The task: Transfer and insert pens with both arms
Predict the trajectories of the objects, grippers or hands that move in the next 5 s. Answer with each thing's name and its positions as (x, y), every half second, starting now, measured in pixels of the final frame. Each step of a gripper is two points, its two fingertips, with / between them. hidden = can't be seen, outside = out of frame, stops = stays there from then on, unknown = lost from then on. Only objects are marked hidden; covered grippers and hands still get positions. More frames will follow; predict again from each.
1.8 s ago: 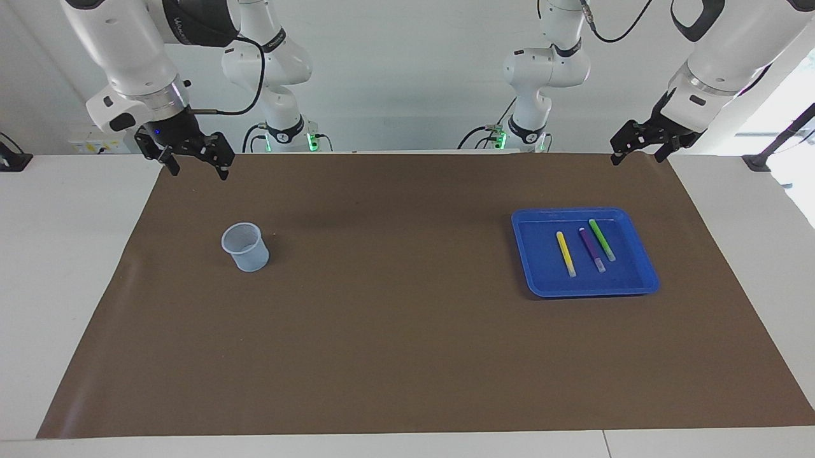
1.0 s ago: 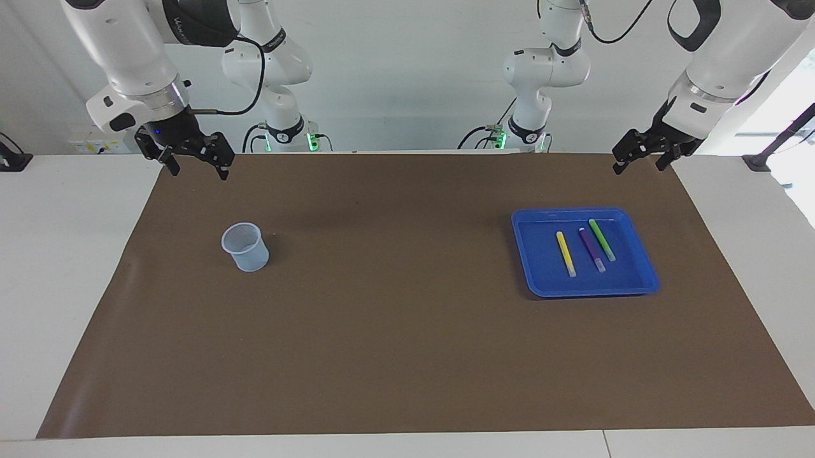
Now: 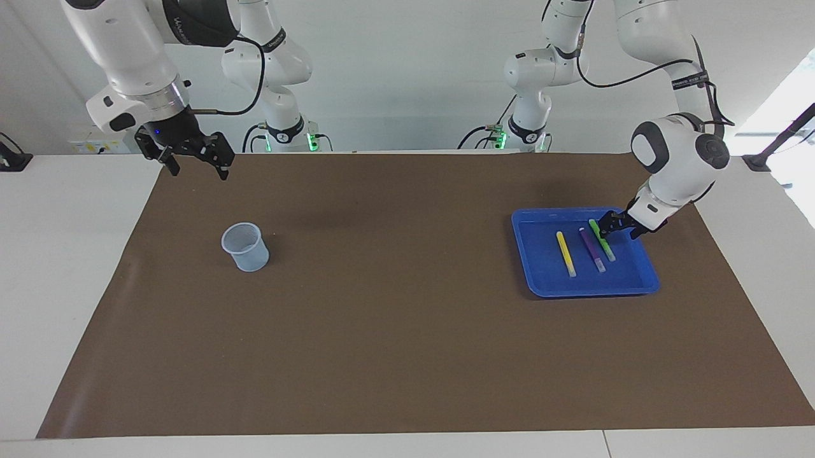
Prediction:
green pen: (602, 240) (602, 240) (603, 240) (606, 240) (607, 239) (609, 239) (621, 233) (606, 225) (549, 204) (518, 192) (493, 186)
robot's left gripper: (604, 237)/(633, 237) (601, 243)/(625, 244) (601, 245)/(621, 245) (605, 246)/(616, 246) (608, 246)/(613, 246) (609, 246)/(615, 246) (621, 240)/(627, 240) (605, 233)/(610, 232) (554, 213)/(555, 208) (525, 201)/(524, 195) (498, 194)/(496, 188)
robot's right gripper: (178, 172)/(223, 176) (178, 172)/(223, 176) (178, 172)/(223, 176) (178, 172)/(223, 176) (181, 172)/(226, 176) (201, 172)/(245, 174) (242, 170)/(281, 164) (277, 172)/(314, 162) (328, 171)/(365, 162) (382, 152)/(418, 139) (426, 151)/(463, 134)

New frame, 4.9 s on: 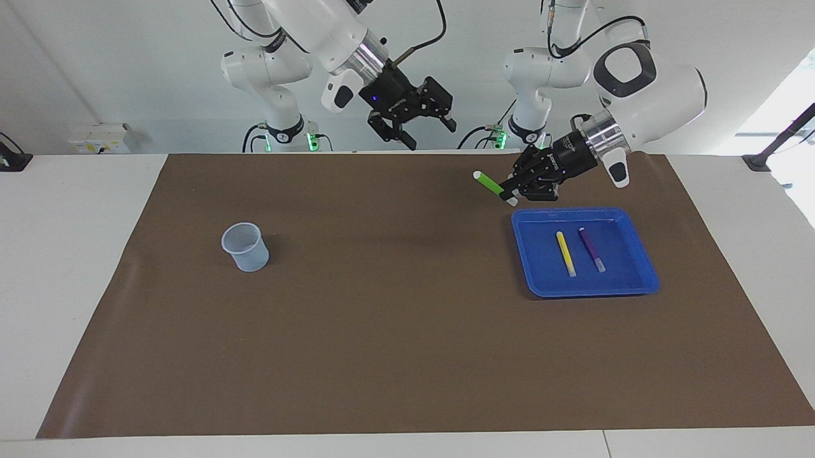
green pen: (495, 188) (479, 174) (478, 171) (479, 169) (480, 167) (481, 166) (468, 173) (415, 198) (346, 213) (287, 216) (234, 225)
robot's left gripper: (501, 196)/(499, 190) (484, 182)/(482, 177) (486, 179)/(484, 174) (486, 177)/(484, 172) (486, 175)/(484, 169) (488, 174)/(486, 169) (490, 177)/(485, 161) (504, 183)/(494, 155) (521, 192)/(514, 167) (534, 200)/(535, 181) (560, 209)/(577, 201)
robot's right gripper: (421, 148)/(457, 131) (449, 157)/(486, 139) (453, 156)/(491, 137) (452, 164)/(491, 145) (458, 165)/(488, 151) (470, 163)/(478, 159) (468, 163)/(476, 159) (404, 199)/(412, 197) (325, 210)/(333, 209) (261, 217)/(269, 217) (216, 221)/(224, 221)

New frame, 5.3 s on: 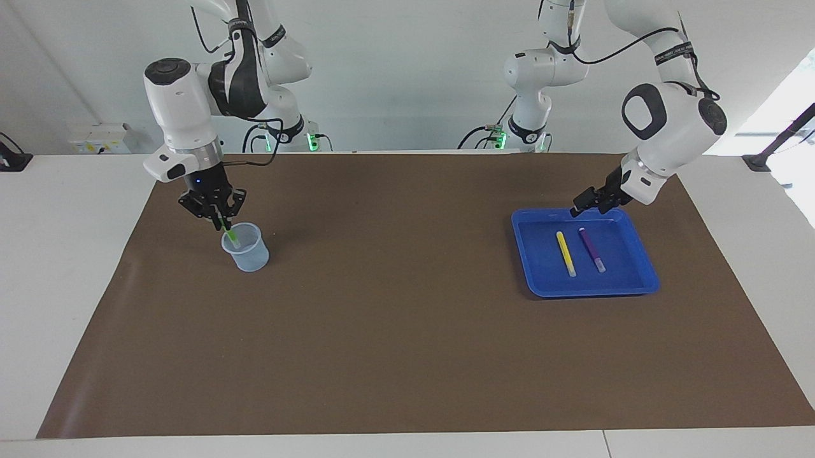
purple pen: (592, 249) (592, 249) (592, 249) (592, 249) (592, 249) (593, 249) (599, 248) (606, 237) (590, 214) (558, 190) (505, 164)
robot's left gripper: (575, 215)/(601, 211) (580, 237)/(610, 237) (579, 245)/(607, 246) (578, 250)/(604, 252) (586, 252)/(599, 253) (590, 253)/(595, 253) (596, 251)/(601, 252) (606, 240)/(611, 240) (583, 216)/(588, 214) (547, 184)/(548, 180) (506, 168)/(506, 163)
robot's right gripper: (220, 228)/(228, 228) (222, 235)/(229, 235) (223, 238)/(233, 238) (194, 230)/(235, 229) (166, 197)/(211, 200) (148, 189)/(197, 194) (151, 183)/(199, 188) (155, 182)/(203, 187) (155, 174)/(202, 179) (174, 173)/(220, 175) (259, 163)/(298, 155)

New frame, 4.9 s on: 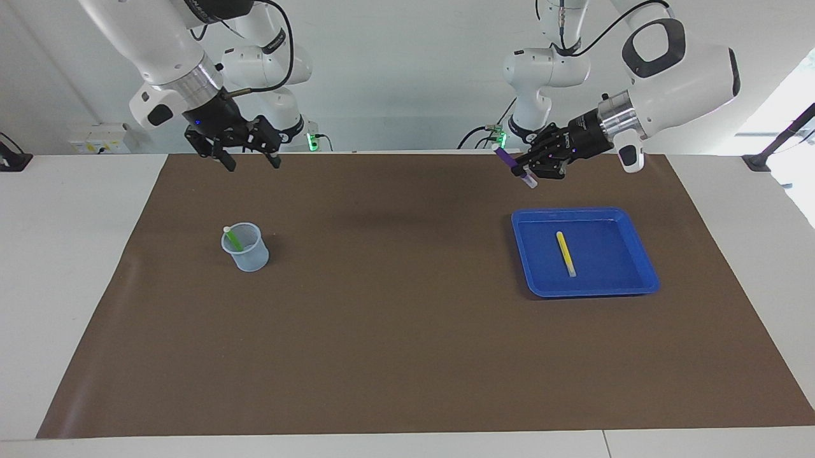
purple pen: (514, 167) (481, 156) (452, 154) (448, 153) (448, 153) (447, 153) (446, 153) (387, 195) (307, 217) (260, 218) (239, 225)
robot's left gripper: (516, 172)/(516, 167) (473, 159)/(472, 154) (448, 160)/(447, 155) (449, 159)/(448, 153) (450, 160)/(448, 154) (450, 160)/(448, 155) (450, 161)/(448, 154) (462, 172)/(451, 140) (493, 185)/(479, 153) (533, 196)/(518, 166) (566, 202)/(553, 175)
robot's right gripper: (234, 167)/(275, 164) (312, 157)/(350, 144) (386, 139)/(427, 122) (411, 145)/(452, 128) (413, 152)/(453, 136) (435, 148)/(445, 144) (436, 147)/(444, 143) (382, 187)/(391, 184) (301, 214)/(310, 212) (240, 213)/(249, 211) (231, 221)/(240, 220)

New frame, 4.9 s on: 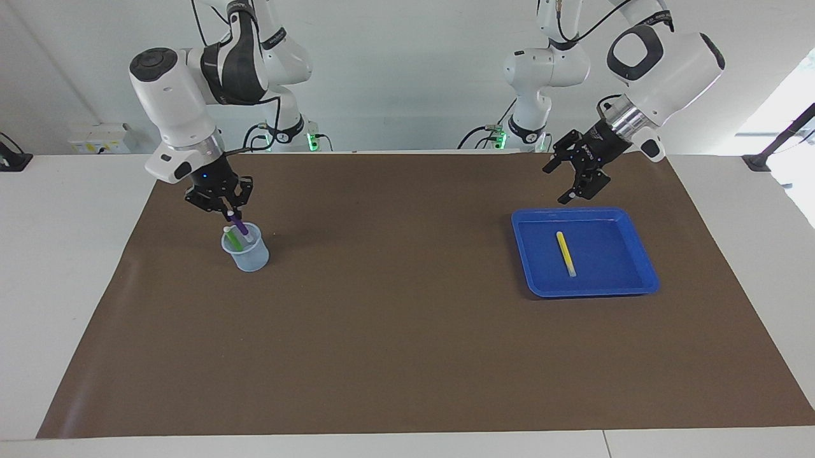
purple pen: (238, 224) (242, 233) (247, 248) stops
robot's left gripper: (562, 201)/(548, 173) (582, 207)/(582, 187) (574, 223)/(594, 210) (556, 242)/(585, 238) (557, 253)/(582, 251) (559, 255)/(578, 254) (568, 256)/(572, 256) (574, 257)/(574, 257) (577, 255)/(579, 255) (563, 258)/(585, 256) (571, 258)/(576, 258)
robot's right gripper: (230, 219)/(239, 218) (237, 235)/(246, 233) (240, 244)/(248, 243) (222, 244)/(255, 238) (194, 212)/(238, 207) (176, 174)/(222, 173) stops

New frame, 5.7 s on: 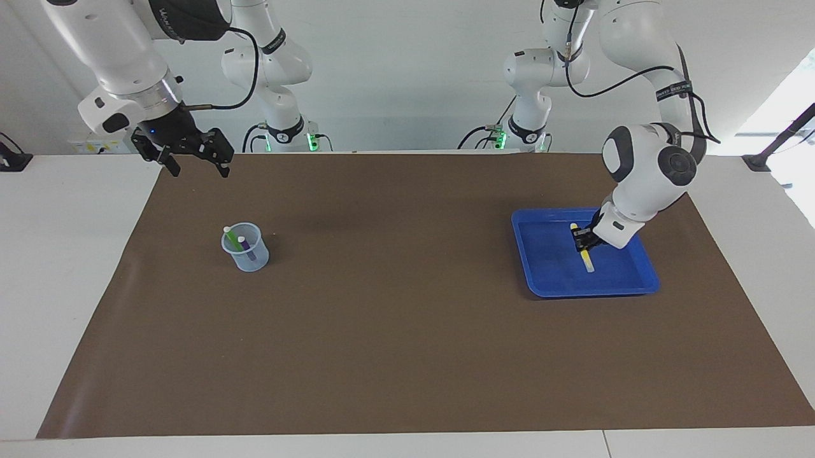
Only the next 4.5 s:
yellow pen: (582, 248) (574, 227) (522, 187) (456, 179) (416, 176) (408, 168) (406, 161) stops
robot's left gripper: (580, 250)/(586, 249) (568, 225)/(572, 223) (527, 192)/(527, 186) (459, 185)/(458, 179) (417, 181)/(415, 175) (409, 173)/(408, 167) (410, 165)/(408, 160) stops
robot's right gripper: (178, 172)/(224, 173) (178, 172)/(224, 173) (216, 173)/(260, 169) (300, 165)/(338, 155) (356, 159)/(395, 146) (374, 167)/(412, 154) (377, 170)/(415, 157) (378, 160)/(416, 147) (395, 158)/(406, 155) (391, 161)/(399, 159)

